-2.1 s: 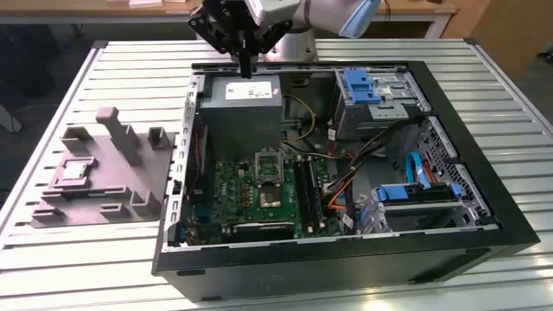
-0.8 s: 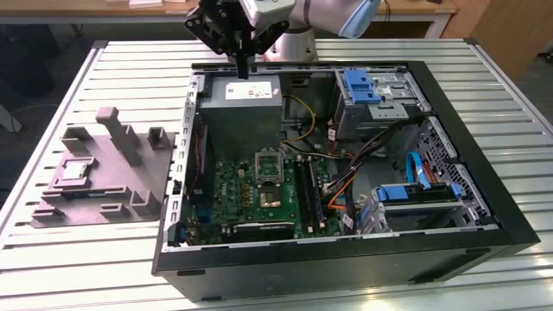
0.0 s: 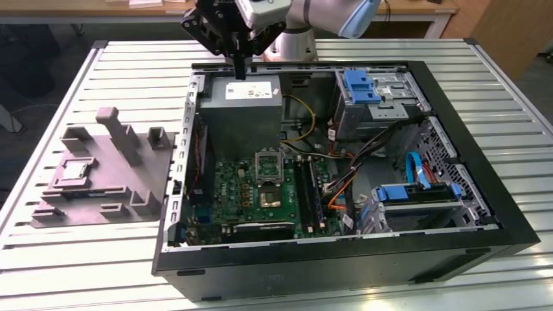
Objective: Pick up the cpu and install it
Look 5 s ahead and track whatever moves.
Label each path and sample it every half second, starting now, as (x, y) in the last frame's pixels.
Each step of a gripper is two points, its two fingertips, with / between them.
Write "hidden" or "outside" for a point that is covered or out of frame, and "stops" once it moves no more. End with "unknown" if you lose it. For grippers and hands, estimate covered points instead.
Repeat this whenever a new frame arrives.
gripper: (243, 79)/(243, 79) (242, 79)/(242, 79) (238, 81)/(237, 81) (237, 82)/(236, 82) (234, 83)/(234, 83) (232, 83)/(231, 83) stops

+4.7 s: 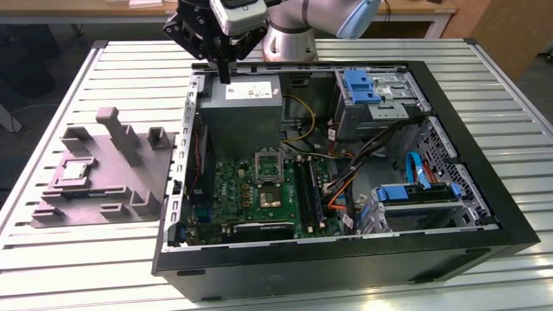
gripper: (228, 84)/(228, 84) (228, 84)/(227, 84) (224, 84)/(224, 84) (223, 84)/(223, 84) (223, 84)/(222, 84) (221, 84)/(220, 84) (219, 84)/(218, 84) stops

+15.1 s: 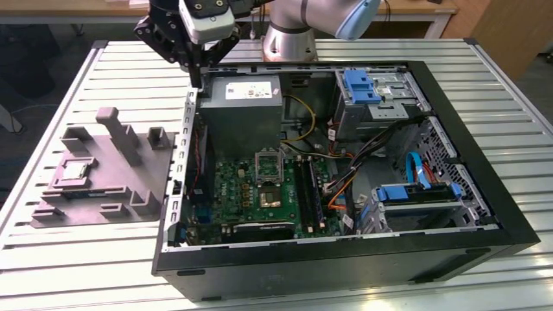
gripper: (201, 88)/(200, 88) (200, 88)/(199, 88) (197, 89)/(196, 89) (190, 89)/(189, 89) (186, 89)/(186, 89) (185, 89)/(185, 89) (185, 89)/(184, 89) stops

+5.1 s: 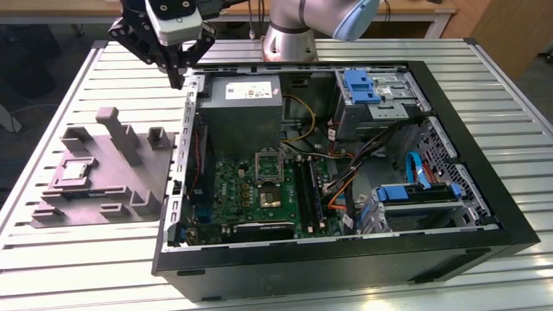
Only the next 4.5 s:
gripper: (180, 90)/(180, 90) (179, 90)/(179, 90) (178, 90)/(178, 90) (177, 90)/(176, 90) (176, 90)/(175, 90) (175, 90)/(174, 90) (174, 90)/(173, 90) (172, 90)/(172, 90) (172, 90)/(171, 90) (162, 90)/(162, 90)

